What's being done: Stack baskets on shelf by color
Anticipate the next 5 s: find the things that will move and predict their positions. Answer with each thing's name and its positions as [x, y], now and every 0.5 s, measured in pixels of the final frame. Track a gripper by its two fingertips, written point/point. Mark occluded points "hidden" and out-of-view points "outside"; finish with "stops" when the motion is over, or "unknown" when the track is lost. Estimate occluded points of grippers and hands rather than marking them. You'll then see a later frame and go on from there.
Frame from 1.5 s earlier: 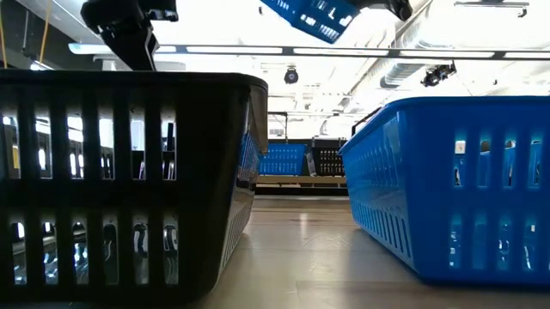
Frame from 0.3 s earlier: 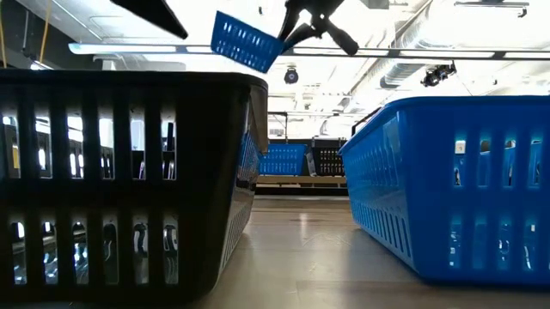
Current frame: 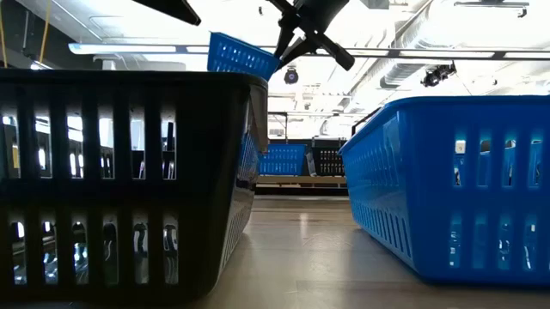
blue plastic basket: [243, 58] [240, 63] [237, 68] [233, 64] [228, 57] [227, 63] [227, 68] [231, 71] [243, 68] [258, 68] [268, 85]
robot's left gripper: [201, 26]/[198, 27] [213, 39]/[211, 44] [219, 47]/[218, 54] [221, 53]/[219, 60] [219, 57]/[219, 58] [219, 58]/[219, 58] [220, 61]/[220, 61] [221, 64]/[221, 64] [237, 57]/[237, 57] [253, 51]/[253, 51] [262, 76]/[262, 76]
robot's right gripper: [269, 72]/[269, 72] [269, 81]/[269, 81] [264, 78]/[264, 78] [255, 64]/[255, 65] [253, 52]/[253, 52] [254, 54]/[258, 58] [258, 51]/[270, 62] [267, 59]/[279, 68] [283, 51]/[294, 58] [294, 47]/[304, 53] [300, 54]/[309, 60]

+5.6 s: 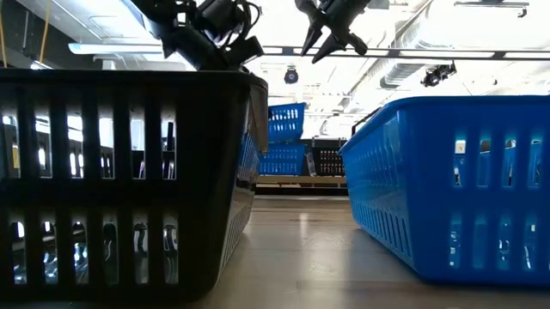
blue plastic basket: [277, 124] [278, 141] [280, 137] [280, 153] stops
robot's left gripper: [267, 115]/[267, 115] [266, 131]/[266, 131] [270, 126]/[270, 128] [267, 115]/[268, 118] [249, 80]/[251, 80] [208, 73]/[208, 70] [190, 66]/[187, 62] [179, 70]/[175, 65] stops
robot's right gripper: [301, 56]/[310, 62] [299, 56]/[309, 62] [301, 57]/[310, 63] [299, 57]/[308, 64] [292, 49]/[301, 58] [297, 39]/[306, 50] [328, 30]/[340, 44] outside outside outside outside

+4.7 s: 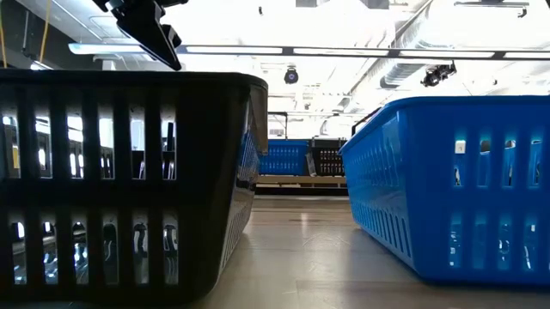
black plastic basket: [120, 185] [120, 185] [120, 185] [120, 185] [123, 184] [170, 179] [253, 135] [283, 112] [313, 90] [342, 68] [343, 76]
robot's right gripper: outside outside [228, 65]/[265, 84] [244, 117]/[283, 131] [246, 174]/[288, 185] [268, 182]/[270, 182] [289, 120]/[289, 120] [308, 75]/[308, 75] [330, 61]/[330, 61] [344, 55]/[344, 55] [352, 65]/[352, 65]

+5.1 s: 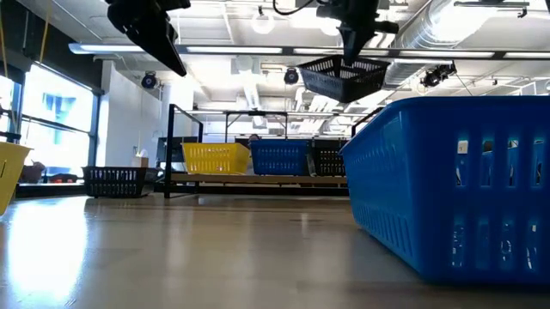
black plastic basket: [343, 78] [332, 79] [329, 78] [327, 86] [331, 106] [332, 109] [335, 123] [336, 134] [334, 140] [334, 147] [335, 155]
robot's right gripper: [348, 66]/[348, 66] [338, 72]/[338, 72] [340, 73]/[340, 73] [339, 80]/[339, 80] [346, 111]/[346, 111] [342, 112]/[342, 112] [351, 117]/[351, 117] [348, 126]/[348, 126] [347, 125]/[349, 126] [345, 125]/[349, 126] [325, 88]/[328, 90]

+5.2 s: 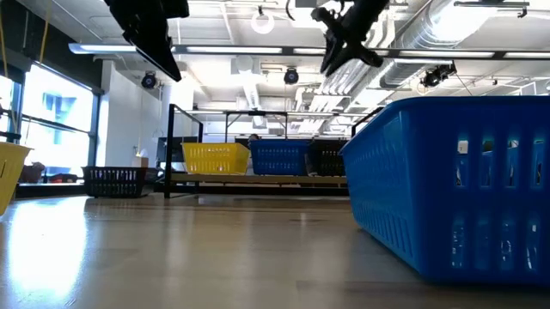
yellow plastic basket: [2, 177] [2, 177] [2, 177] [2, 177] [2, 177] [2, 177] [2, 177] [10, 175] [98, 158] [189, 123] [236, 88]
robot's left gripper: [179, 80]/[178, 78] [177, 80]/[176, 75] [145, 106]/[142, 102] [116, 125]/[112, 122] [55, 113]/[43, 103] outside outside outside [99, 146]/[99, 146] [182, 103]/[183, 103] [207, 80]/[207, 80]
robot's right gripper: [321, 74]/[324, 76] [314, 30]/[318, 35] [331, 8]/[340, 21] [330, 16]/[338, 28] [333, 39]/[342, 48] [333, 45]/[340, 53] [333, 45]/[340, 52] [330, 43]/[338, 52] [301, 14]/[309, 27] [285, 0]/[292, 13] [272, 40]/[280, 50]

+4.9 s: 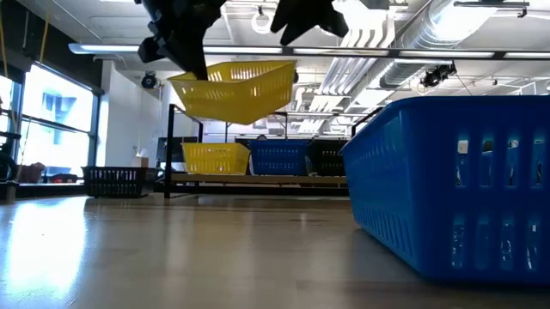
yellow plastic basket: [234, 91] [242, 79] [249, 65] [258, 67] [257, 66] [241, 53] [226, 58] [217, 95] [217, 119] [221, 126] [219, 144]
robot's left gripper: [204, 83]/[204, 83] [213, 72]/[213, 72] [216, 70]/[218, 68] [214, 73]/[220, 68] [204, 52]/[207, 47] [172, 32]/[173, 26] [159, 30]/[159, 25] stops
robot's right gripper: [273, 33]/[281, 43] [272, 60]/[280, 68] [290, 76]/[290, 76] [297, 79]/[297, 79] [290, 80]/[290, 80] [264, 66]/[264, 66] [245, 70]/[245, 70] [234, 109]/[234, 109] [241, 128]/[241, 128] [241, 135]/[241, 135] [241, 135]/[245, 138]

